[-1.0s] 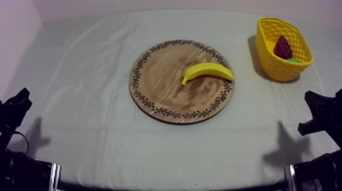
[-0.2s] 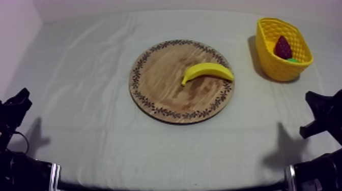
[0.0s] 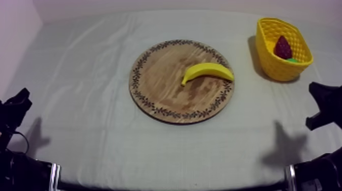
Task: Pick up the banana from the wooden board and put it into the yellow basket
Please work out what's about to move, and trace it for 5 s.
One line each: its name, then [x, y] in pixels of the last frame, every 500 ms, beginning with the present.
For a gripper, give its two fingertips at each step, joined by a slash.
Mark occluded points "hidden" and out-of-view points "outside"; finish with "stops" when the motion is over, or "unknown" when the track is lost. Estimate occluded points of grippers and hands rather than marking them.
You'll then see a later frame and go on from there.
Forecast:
yellow banana: [207, 71] [207, 71] [207, 71] [207, 71] [207, 71] [207, 71] [207, 71] [207, 72] [207, 72] [206, 70] [209, 58]
robot's right gripper: [316, 91]/[316, 91] [321, 33]/[321, 33] outside [239, 11]/outside [232, 36]/[237, 23] [230, 68]/[244, 34] [224, 67]/[239, 34] [212, 80]/[225, 49] [206, 77]/[218, 49] [209, 78]/[214, 62] [212, 67]/[216, 55]

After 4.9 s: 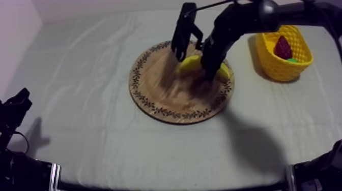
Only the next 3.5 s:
yellow banana: [205, 65] [228, 29] [276, 7] [276, 21] [277, 35] [278, 49] stops
robot's right gripper: [209, 71]/[213, 58] [233, 40]/[239, 27] [279, 15]/[287, 6] [295, 32]/[303, 25] [285, 44]/[296, 36] [294, 41]/[297, 39] [295, 59]/[297, 58] [297, 102]/[299, 100]

